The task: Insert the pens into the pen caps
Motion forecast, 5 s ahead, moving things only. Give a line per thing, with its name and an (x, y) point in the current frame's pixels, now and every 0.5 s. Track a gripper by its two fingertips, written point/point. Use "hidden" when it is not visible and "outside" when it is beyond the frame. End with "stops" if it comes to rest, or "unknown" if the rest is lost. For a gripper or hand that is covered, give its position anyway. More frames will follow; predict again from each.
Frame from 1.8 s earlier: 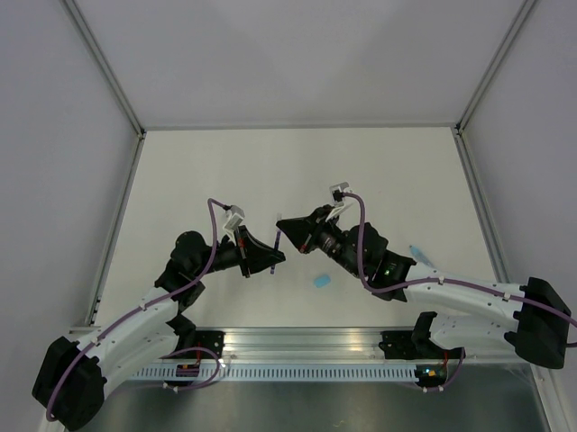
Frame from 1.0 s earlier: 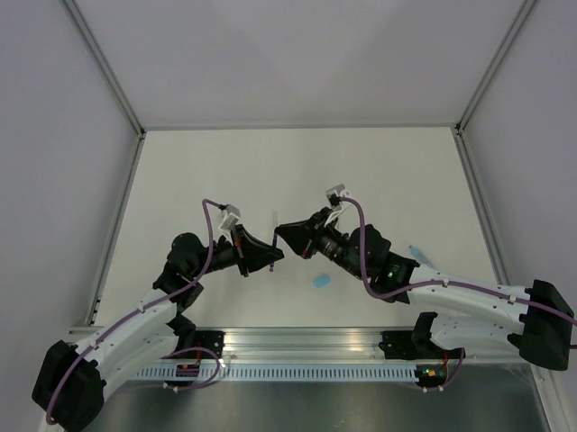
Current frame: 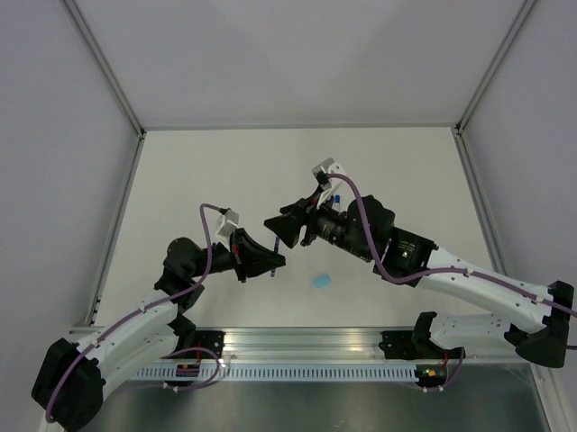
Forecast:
purple pen: (275, 252) (276, 253) (277, 254) (277, 253) (278, 254) (278, 258) (279, 260) (276, 252) (273, 240) (270, 229) (276, 233)
clear pen cap: hidden hidden hidden hidden hidden hidden hidden (281, 224) (270, 204) (259, 182) (255, 175)
robot's left gripper: (285, 260)/(285, 260) (285, 261)/(285, 261) (286, 262)/(286, 262) (286, 261)/(286, 261) (286, 259)/(286, 259) (285, 261)/(285, 261) (285, 264)/(285, 264) (284, 258)/(284, 258) (276, 225)/(276, 225) (272, 223)/(272, 223) (288, 237)/(288, 237)
robot's right gripper: (266, 220)/(280, 209) (269, 220)/(273, 218) (271, 219)/(274, 217) (273, 220)/(276, 218) (273, 223)/(275, 222) (272, 225)/(274, 224) (276, 231)/(278, 230) (279, 247)/(280, 246) (277, 284)/(277, 284) (297, 257)/(306, 253) (290, 236)/(304, 229)

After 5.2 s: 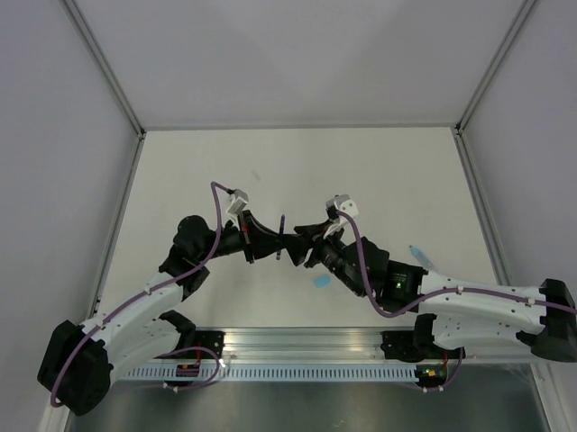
purple pen: (280, 237) (279, 235) (281, 239) (283, 239) (285, 238) (287, 236) (286, 238) (308, 231) (345, 220) (350, 222) (347, 225)
robot's left gripper: (290, 241)/(290, 241) (288, 239)/(288, 239) (290, 243)/(290, 243) (290, 247)/(290, 247) (290, 246)/(291, 250) (291, 248)/(291, 249) (290, 248)/(290, 248) (289, 243)/(291, 258) (259, 173)/(279, 166) (241, 162)/(259, 151) (243, 174)/(258, 166)
robot's right gripper: (280, 234)/(294, 227) (280, 226)/(280, 226) (282, 222)/(284, 221) (278, 222)/(278, 222) (283, 219)/(283, 219) (285, 216)/(285, 216) (278, 232)/(284, 229) (282, 233)/(282, 233) (345, 201)/(345, 201) (340, 221)/(340, 221) (339, 222)/(339, 222)

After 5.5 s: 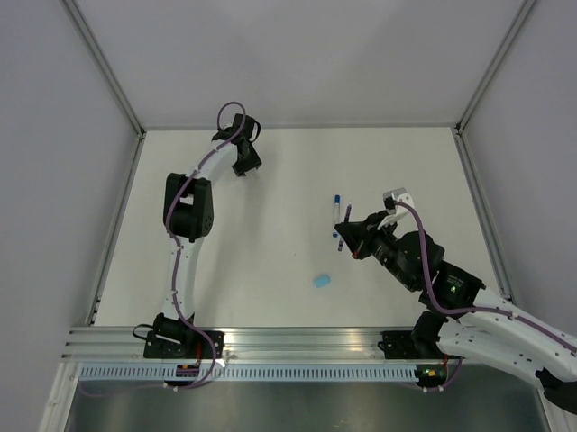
purple pen: (344, 228) (348, 227) (352, 226) (354, 226) (354, 226) (354, 226) (352, 227) (313, 247) (302, 259) stops
clear pen cap: (255, 175) (254, 177) (253, 179) (252, 180) (252, 180) (251, 180) (250, 189) hidden (291, 218) (292, 219) (292, 223)
robot's left gripper: (246, 176)/(256, 170) (247, 179)/(255, 176) (250, 185)/(259, 181) (248, 185)/(256, 181) (248, 183)/(255, 180) (249, 182)/(253, 181) (252, 188)/(252, 188) (275, 205)/(275, 205) (292, 220)/(292, 220) (294, 222)/(294, 222) (293, 227)/(293, 227)
robot's right gripper: (338, 224)/(338, 224) (343, 223)/(343, 223) (344, 223)/(344, 223) (348, 222)/(348, 222) (348, 222)/(348, 222) (348, 222)/(348, 222) (346, 223)/(346, 223) (307, 244)/(307, 244) (294, 259)/(294, 259) stops

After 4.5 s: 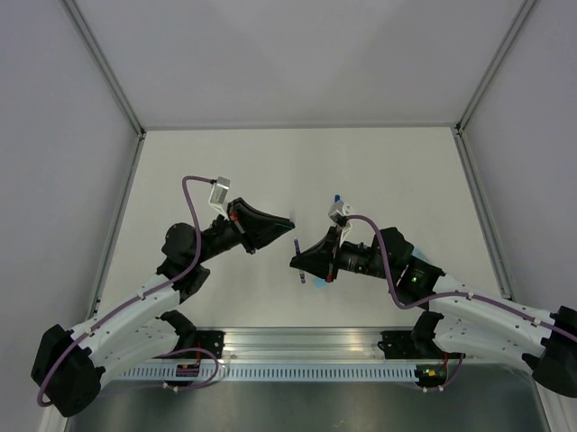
robot's left gripper: (293, 222)/(293, 222) (293, 227)/(293, 227) (293, 227)/(293, 227) (295, 227)/(295, 227) (295, 236)/(295, 236) (294, 232)/(294, 232) stops

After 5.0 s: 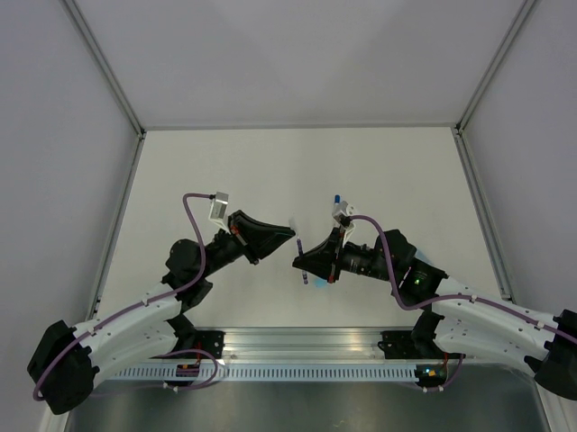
robot's left gripper: (294, 230)/(294, 230) (294, 230)/(294, 230) (293, 230)/(293, 230) (294, 230)/(294, 230) (297, 233)/(297, 233) (298, 234)/(298, 234) (299, 236)/(299, 236) (299, 238)/(299, 238) (300, 241)/(301, 246) (297, 233)/(301, 248) (298, 219)/(304, 231)

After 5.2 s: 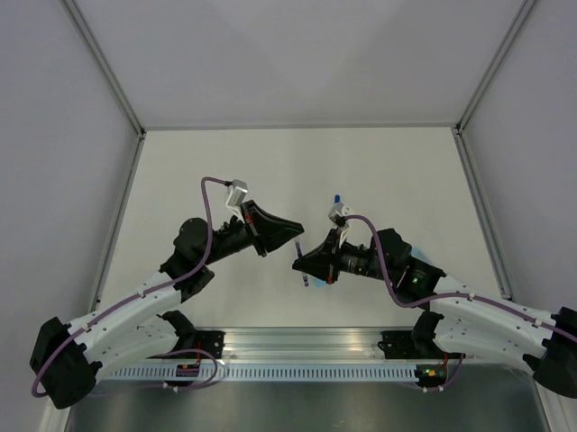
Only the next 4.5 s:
purple pen: (301, 263) (303, 259) (300, 248) (301, 242) (305, 242) (308, 221) (314, 215) (323, 217) (328, 217) (328, 218)
clear pen cap: (297, 236) (295, 232) (290, 224) (291, 220) (298, 221) hidden hidden hidden (330, 199) (330, 199)
robot's left gripper: (302, 226)/(303, 226) (303, 225)/(303, 225) (297, 219)/(297, 219) (293, 210)/(293, 210) (275, 212)/(291, 226) (239, 217)/(265, 220) (214, 214)/(241, 213) (215, 215)/(242, 213) (219, 217)/(246, 216) (222, 217)/(250, 216)
robot's right gripper: (294, 263)/(294, 263) (295, 257)/(295, 257) (295, 247)/(295, 247) (292, 238)/(292, 238) (300, 248)/(300, 248) (308, 218)/(308, 218) (313, 218)/(313, 218) (324, 216)/(333, 217) (355, 187)/(368, 189) (418, 209)/(440, 219)

